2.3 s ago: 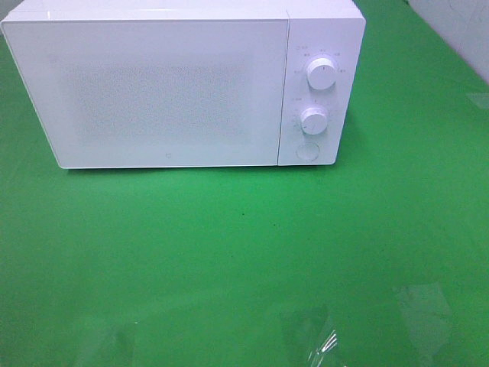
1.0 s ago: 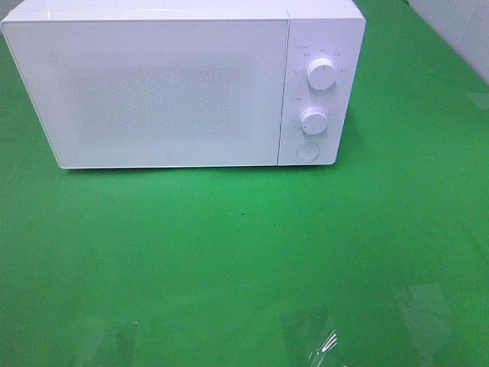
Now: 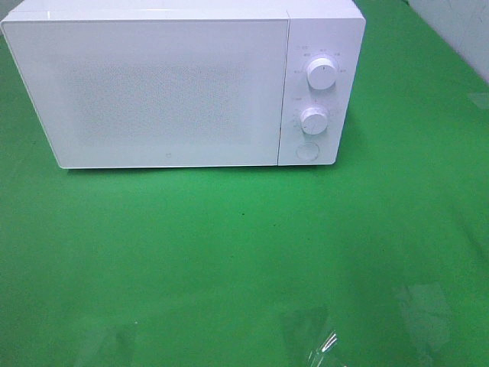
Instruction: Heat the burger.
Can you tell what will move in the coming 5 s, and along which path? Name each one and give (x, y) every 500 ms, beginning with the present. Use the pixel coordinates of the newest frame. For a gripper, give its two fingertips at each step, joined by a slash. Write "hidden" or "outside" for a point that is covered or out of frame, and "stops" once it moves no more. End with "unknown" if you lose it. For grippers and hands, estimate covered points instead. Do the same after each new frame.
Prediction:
black robot gripper: outside outside (402, 154)/(405, 154) (357, 153)/(360, 152) (324, 153)/(326, 154) (337, 163)/(338, 165) (338, 173)/(338, 177) (325, 173)/(325, 177) (317, 161)/(317, 165) (312, 155)/(312, 158) (310, 153)/(310, 156)

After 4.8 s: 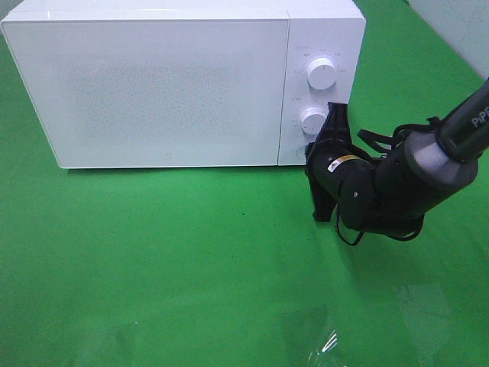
white microwave door: (157, 93) (157, 93) (157, 93) (144, 111) (121, 140) (100, 159) (80, 172) (76, 174) stops
black robot gripper: (309, 151)/(309, 154) (310, 153)/(310, 156) (306, 150)/(306, 153) (304, 149)/(304, 152) (304, 149)/(304, 152) (304, 149)/(304, 152) (303, 150)/(303, 153) (303, 150)/(304, 153) (303, 150)/(304, 153) (302, 151)/(304, 154) (299, 156)/(302, 158)

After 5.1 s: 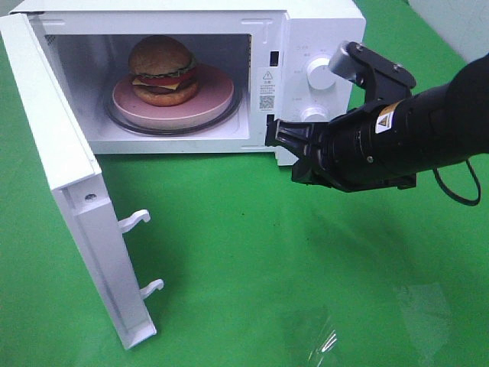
black robot gripper: (298, 157)/(301, 158) (320, 165)/(327, 161) (319, 197)/(324, 179) (325, 201)/(322, 173) (312, 189)/(306, 155) (276, 167)/(271, 131) (240, 151)/(235, 117) (210, 145)/(205, 112) (193, 139)/(188, 109) (186, 135)/(182, 106) (181, 127)/(180, 115)

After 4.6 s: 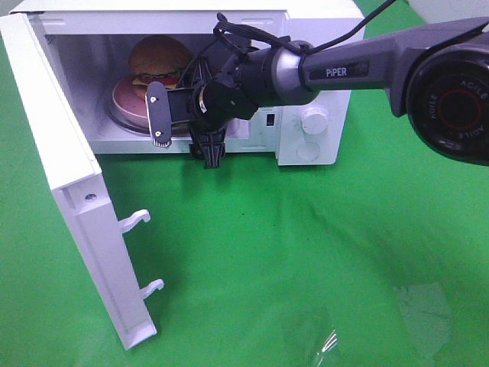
burger: (163, 70) (167, 70) (180, 69) (188, 67) (178, 71) (168, 84) (160, 86) (180, 95) (209, 104) (238, 113) (272, 117)
pink plate: (173, 96) (173, 96) (181, 95) (185, 95) (179, 102) (175, 118) (169, 122) (189, 133) (217, 146) (245, 158) (278, 167)
black robot gripper: (185, 135)/(182, 106) (180, 125)/(180, 118) (183, 123)/(183, 116) (187, 122)/(187, 116) (196, 132)/(194, 126) (202, 149)/(200, 142) (202, 154)/(200, 147) (225, 165)/(223, 158) (257, 182)/(254, 175) (289, 199)/(284, 192) (325, 213)/(319, 206)

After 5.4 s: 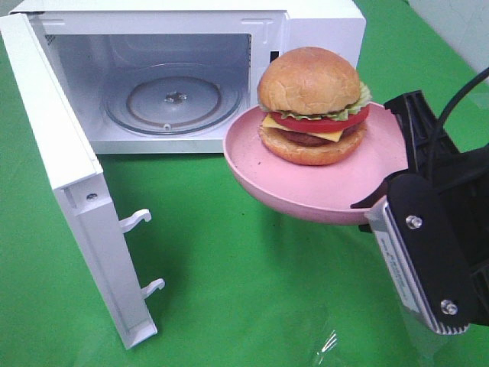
burger: (313, 106) (401, 131) (474, 115) hidden hidden hidden hidden hidden hidden hidden hidden
pink plate: (319, 161) (409, 177) (470, 157) (487, 131) hidden hidden (487, 277) (487, 269) (487, 260) stops
black robot gripper: (367, 216)/(359, 205) (455, 222)/(450, 213) outside outside outside outside (472, 271)/(477, 264) (456, 272)/(482, 261) (436, 246)/(485, 235) (441, 240)/(487, 233) (480, 239)/(487, 233)

